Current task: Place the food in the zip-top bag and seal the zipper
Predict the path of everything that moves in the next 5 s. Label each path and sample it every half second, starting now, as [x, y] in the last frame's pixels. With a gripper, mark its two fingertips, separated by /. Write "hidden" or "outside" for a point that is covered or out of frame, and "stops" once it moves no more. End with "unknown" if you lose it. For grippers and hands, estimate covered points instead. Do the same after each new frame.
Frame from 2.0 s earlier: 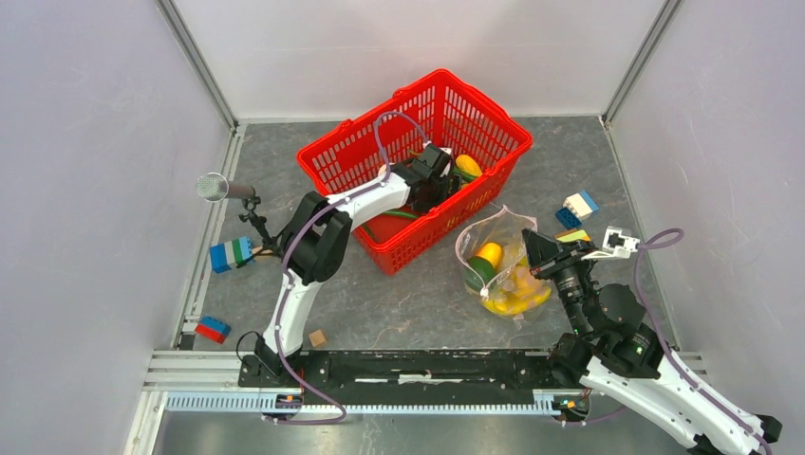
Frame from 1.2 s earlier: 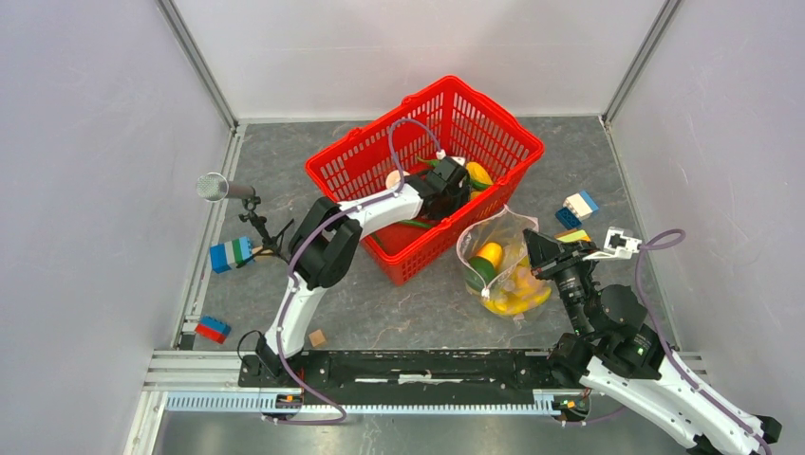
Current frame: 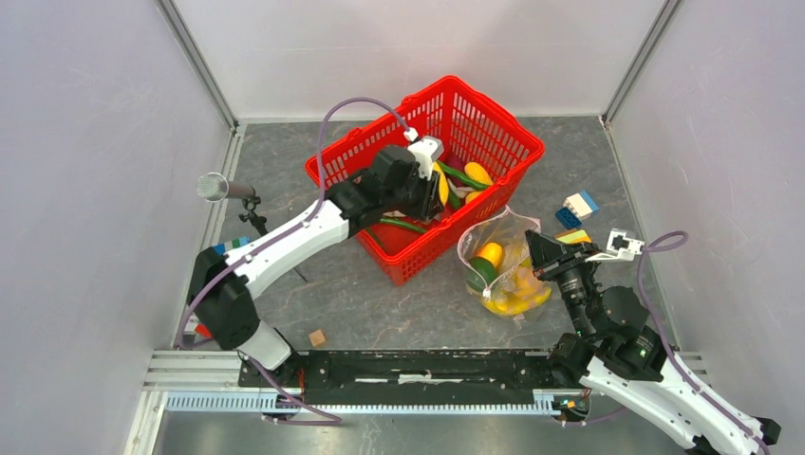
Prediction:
yellow banana: [440, 184] [445, 180] [477, 246] [490, 254] [496, 246] [491, 255] [487, 264] [485, 268] [488, 264] [490, 259] [492, 256]
robot's left gripper: [434, 204]/[442, 208] [437, 213]/[441, 221] [457, 277]/[458, 285] [454, 279]/[454, 288] [477, 261]/[479, 269] [472, 266]/[475, 273] [475, 277]/[477, 286] [490, 265]/[493, 277] [475, 256]/[480, 280] [470, 266]/[473, 276] [475, 270]/[476, 272]
robot's right gripper: [528, 230]/[528, 230] [522, 230]/[522, 230] [521, 229]/[521, 229] [520, 229]/[520, 229] [507, 229]/[507, 229] [495, 232]/[495, 232] [505, 230]/[505, 230] [503, 231]/[503, 231] [517, 228]/[517, 228] stops

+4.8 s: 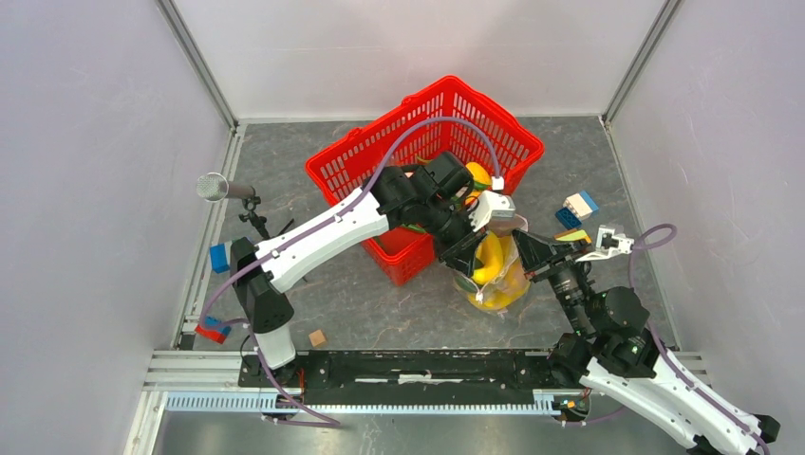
yellow banana: [488, 259] [498, 258] [503, 268] [502, 270] stops
round brown potato: hidden hidden hidden hidden [414, 173] [414, 173] hidden hidden hidden [423, 169] [455, 200]
robot's left gripper: [471, 272]/[471, 274] [488, 271]/[489, 273] [487, 276]/[494, 289] [470, 212]/[488, 245] [386, 165]/[419, 174] [393, 181]/[422, 192] [404, 178]/[426, 195] [403, 184]/[413, 193] [403, 182]/[410, 187] [417, 177]/[425, 182] [458, 214]/[460, 222]

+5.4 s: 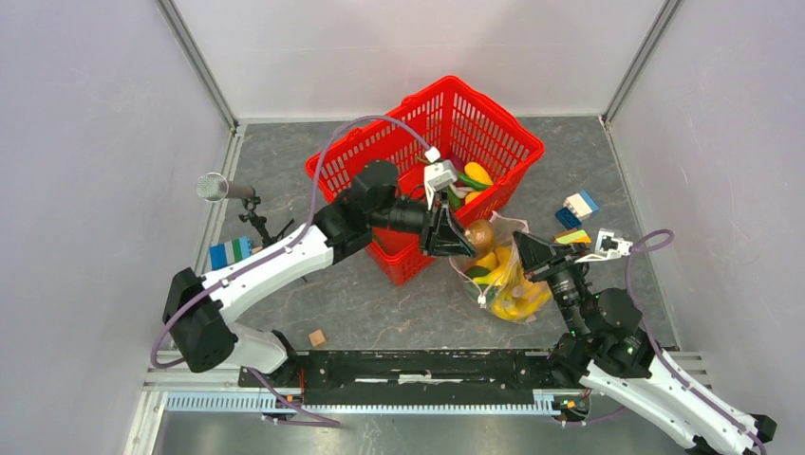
red plastic basket: [425, 177] [425, 177] [425, 177] [425, 177] [425, 177] [425, 177] [425, 177] [425, 175] [425, 157] stops
clear zip-top bag with food: [502, 269] [502, 269] [502, 269] [487, 273] [467, 278] [464, 328] [459, 326] [458, 313] [453, 304] [447, 306] [442, 311]
yellow banana: [496, 270] [496, 270] [496, 270] [484, 275] [470, 281] [474, 327] [467, 327] [460, 316] [454, 309] [445, 314] [438, 315]
robot's left gripper: [475, 246]/[476, 253] [478, 252]/[480, 260] [429, 202]/[440, 212] [401, 197]/[426, 208] [401, 197]/[423, 227] [390, 242]/[404, 277] [409, 273]/[411, 312] [425, 285]/[435, 319] [406, 240]/[432, 266] [394, 233]/[414, 268] [417, 263]/[426, 293]
robot's right gripper: [516, 230]/[516, 230] [516, 230]/[516, 230] [519, 230]/[519, 230] [503, 230]/[503, 230] [491, 231]/[491, 231] [458, 286]/[458, 286] [450, 282]/[450, 282] [452, 263]/[452, 263] [465, 261]/[465, 261] [455, 268]/[455, 268] [443, 279]/[443, 279]

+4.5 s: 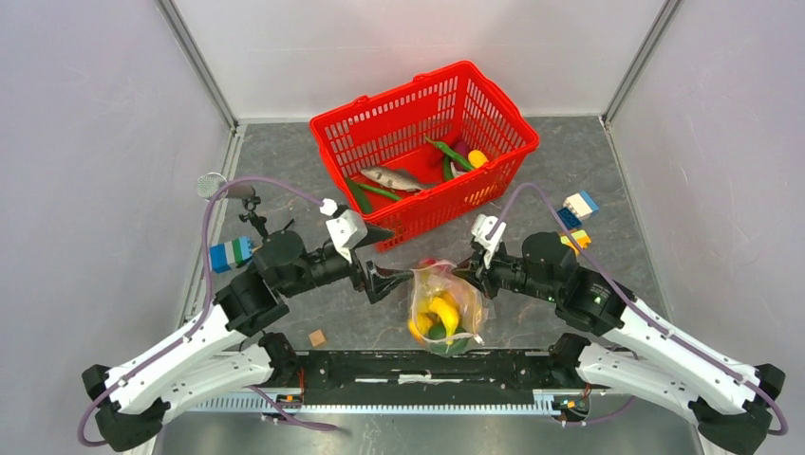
clear zip-top bag with food: [447, 307] [442, 312] [441, 307] [435, 298] [431, 289] [429, 285] [431, 283] [433, 283] [434, 283] [437, 282] [407, 288]
yellow banana: [444, 314] [438, 315] [440, 311] [433, 302] [424, 294] [421, 289] [423, 287] [424, 285] [425, 285] [429, 285] [408, 287]
robot's left gripper: [396, 235]/[415, 271] [417, 264]/[426, 291] [420, 273]/[420, 273] [415, 249]/[415, 249] [413, 244]/[413, 244] [408, 239]/[408, 239] [408, 238]/[408, 238] [407, 239]/[407, 239] [405, 241]/[405, 241] [403, 240]/[403, 240] [383, 238]/[383, 238]
robot's right gripper: [453, 269]/[453, 269] [443, 279]/[443, 279] [447, 281]/[450, 271] [465, 295]/[482, 265] [463, 302]/[476, 278] [441, 350]/[450, 319] [422, 347]/[442, 319] [402, 336]/[422, 308] [407, 319]/[416, 308] [423, 311]/[425, 310] [443, 308]/[444, 306]

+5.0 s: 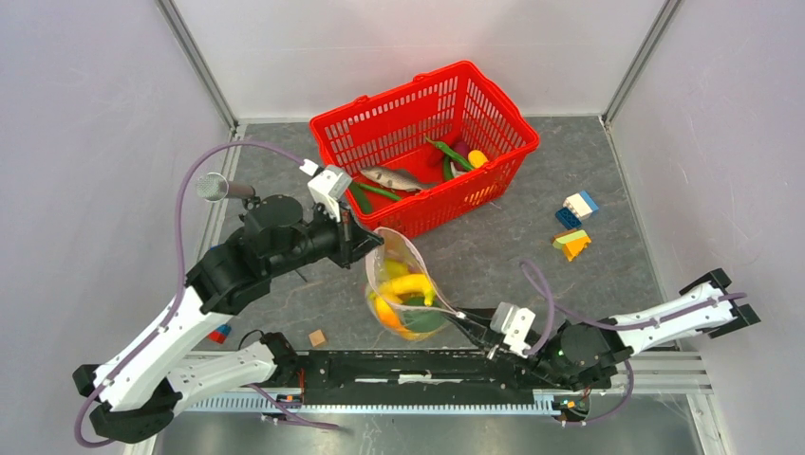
clear zip-top bag with food: [406, 288] [411, 307] [410, 298] [409, 297] [407, 301] [405, 302] stops
robot's left gripper: [383, 238]/[383, 238] [380, 257]/[380, 257] [377, 245]/[377, 245] [376, 244]/[376, 244] [354, 224]/[386, 241] [385, 211]/[403, 252] [448, 253]/[444, 292] [455, 280]/[453, 293] [450, 280]/[450, 283] [448, 272]/[447, 286] [452, 282]/[451, 284]
robot's right gripper: [442, 308]/[443, 306] [460, 297]/[461, 295] [454, 297]/[469, 278] [455, 286]/[455, 286] [450, 284]/[450, 284] [444, 285]/[444, 285] [439, 286]/[439, 286] [438, 285]/[438, 285] stops

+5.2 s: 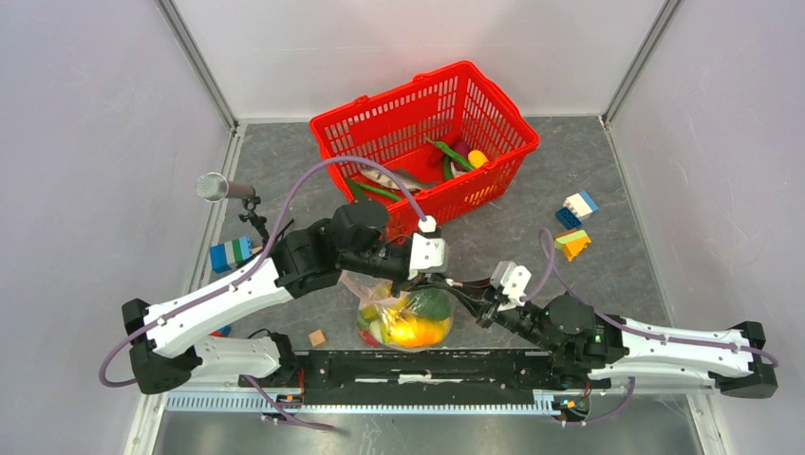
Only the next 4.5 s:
clear zip-top bag with food: [401, 305] [405, 309] [408, 309] [417, 306] [437, 298] [448, 288] [472, 255] [462, 256] [435, 280] [435, 280]
yellow banana: [402, 295] [403, 298] [402, 299] [408, 295] [427, 287] [446, 277] [472, 254] hidden [409, 283] [409, 283]
robot's left gripper: [449, 281]/[449, 283] [423, 279]/[423, 281] [430, 278]/[430, 280] [421, 281]/[421, 283] [392, 271]/[392, 273] [383, 258]/[386, 268] [367, 225]/[391, 264] [349, 219]/[380, 252] [355, 220]/[388, 248] [343, 167]/[381, 178]
robot's right gripper: [446, 281]/[446, 281] [453, 279]/[453, 279] [427, 297]/[438, 273] [433, 280]/[433, 280] [464, 257]/[464, 257] [487, 249]/[487, 249] [524, 221]/[524, 221] [429, 293]/[446, 266] [481, 249]/[516, 234] [521, 229]/[567, 225]

